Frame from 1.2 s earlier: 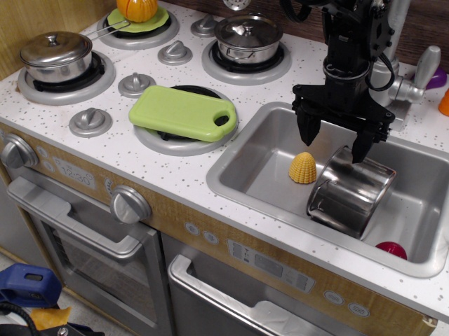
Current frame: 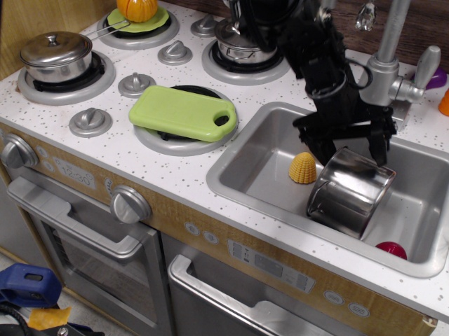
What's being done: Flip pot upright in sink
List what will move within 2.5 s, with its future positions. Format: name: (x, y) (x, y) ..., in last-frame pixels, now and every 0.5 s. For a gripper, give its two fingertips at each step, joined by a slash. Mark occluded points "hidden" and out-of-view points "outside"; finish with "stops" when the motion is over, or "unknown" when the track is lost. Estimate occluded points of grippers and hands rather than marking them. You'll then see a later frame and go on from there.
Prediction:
stainless steel pot: (351, 193) (356, 196) (361, 198) (355, 195) (342, 188) (371, 201)
black robot gripper: (330, 167)/(381, 166) (344, 175)/(390, 172) (358, 183)/(400, 178) (364, 182)/(397, 178) (366, 175)/(387, 175) (368, 186)/(412, 177)

